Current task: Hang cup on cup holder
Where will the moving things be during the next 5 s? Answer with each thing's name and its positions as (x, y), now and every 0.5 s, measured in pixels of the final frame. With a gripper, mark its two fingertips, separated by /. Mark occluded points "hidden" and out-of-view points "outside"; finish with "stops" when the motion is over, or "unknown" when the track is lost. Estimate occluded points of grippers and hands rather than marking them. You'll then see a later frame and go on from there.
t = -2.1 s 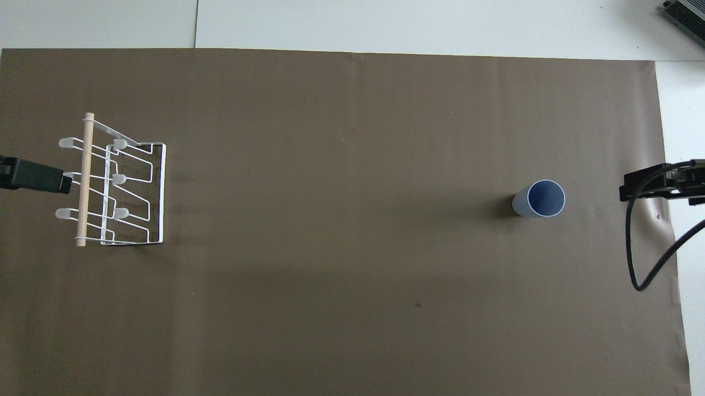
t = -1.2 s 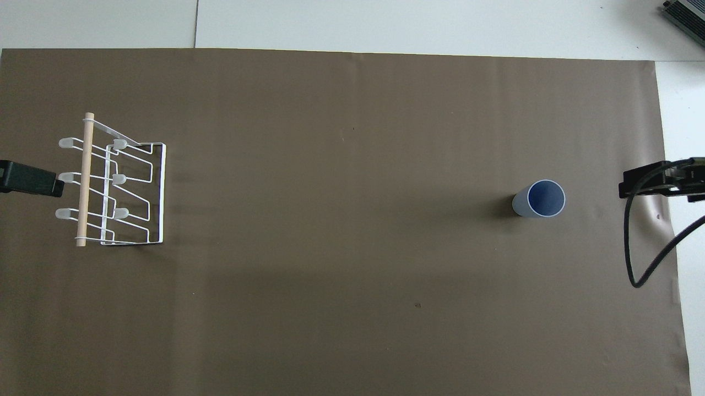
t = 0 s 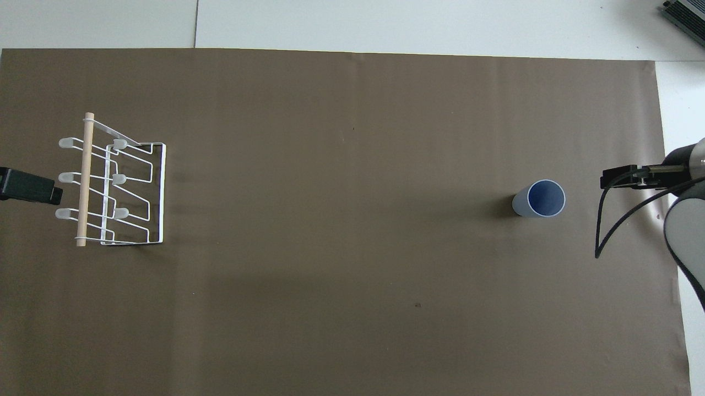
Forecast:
light blue plastic cup: (540, 199) (540, 199) (540, 199) (540, 199) (538, 198) (536, 192) (537, 172) (532, 151) (508, 130) (463, 114) (435, 125)
robot's right gripper: (653, 184)/(602, 183) (608, 178)/(564, 179) (598, 182)/(555, 183) (588, 190)/(547, 192) (574, 194)/(547, 195) (552, 192)/(550, 192) (560, 168)/(558, 168) (553, 143)/(551, 142) (514, 128)/(512, 127) (490, 121)/(489, 119) (458, 145)/(458, 143)

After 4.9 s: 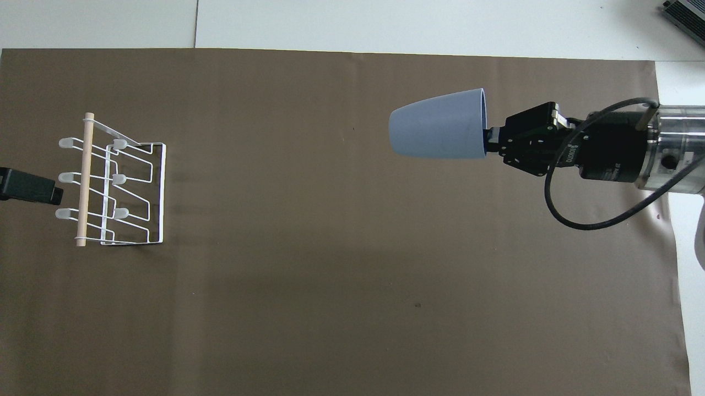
light blue plastic cup: (439, 125) (414, 124) (370, 128) (351, 134) (349, 134) (349, 134) (349, 134) (349, 134) (351, 135) (352, 135) (347, 130)
robot's left gripper: (45, 196)/outside (69, 194)/(2, 192) (150, 157)/(100, 198) (219, 92)/(210, 170) (244, 81)/(255, 162) (293, 92)/(305, 167) (313, 103)/(325, 171) (330, 105)/(342, 170) (335, 109)/(344, 163) stops
robot's right gripper: (466, 140)/(466, 138) (439, 139)/(439, 138) (387, 146)/(387, 144) (373, 150)/(373, 149) (373, 151)/(373, 149) (374, 150)/(374, 148) (374, 150)/(374, 148) (374, 150)/(374, 148) (374, 151)/(374, 150) (375, 153)/(375, 145) (385, 167)/(382, 132)

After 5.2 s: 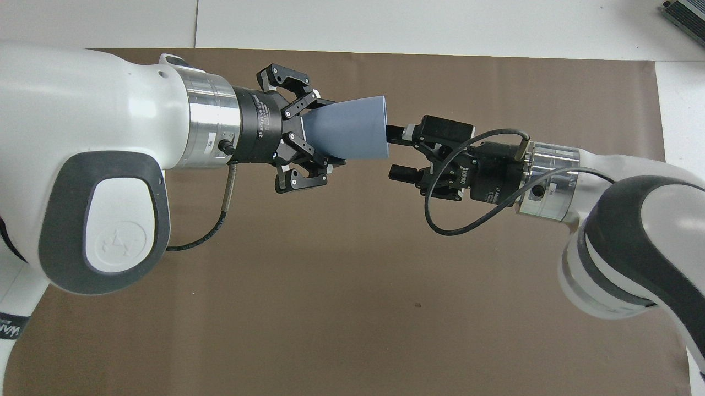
light blue plastic cup: (345, 129) (301, 122) (252, 125) (208, 126) (164, 123) (124, 121) (111, 125) (116, 136) (122, 144) (138, 154) (136, 156)
robot's left gripper: (329, 107)/(338, 158) (285, 98)/(295, 146) (241, 97)/(248, 145) (186, 103)/(189, 149) (123, 87)/(126, 134) (87, 90)/(83, 134) (69, 96)/(63, 136) (82, 106)/(73, 144) (88, 112)/(77, 151) (90, 106)/(76, 153) (124, 105)/(101, 151)
robot's right gripper: (388, 169)/(383, 133) (409, 179)/(388, 156) (453, 182)/(414, 180) (503, 170)/(456, 177) (566, 159)/(514, 168) (657, 166)/(597, 169) outside/(650, 176) (701, 184)/(640, 180) (693, 182)/(632, 179) (691, 185)/(629, 182) (699, 187)/(637, 184)

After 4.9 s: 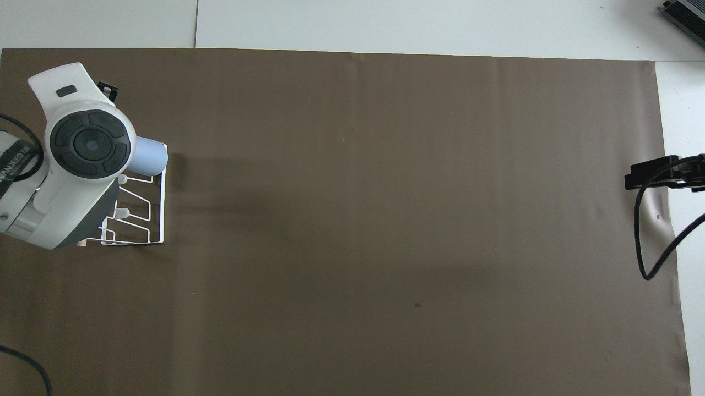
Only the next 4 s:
robot's left gripper: (119, 105)/(97, 151) (131, 132)/(88, 171) (112, 166)/(50, 182) (72, 174)/(5, 178) (64, 182)/outside (59, 189)/outside (61, 192)/outside (66, 194)/outside unknown
robot's right gripper: (698, 186)/(636, 183) (696, 190)/(634, 188) (695, 193)/(633, 187) (693, 192)/(632, 189) (691, 192)/(630, 190) (690, 192)/(629, 191) (681, 197)/(620, 193) (678, 202)/(617, 198) unknown

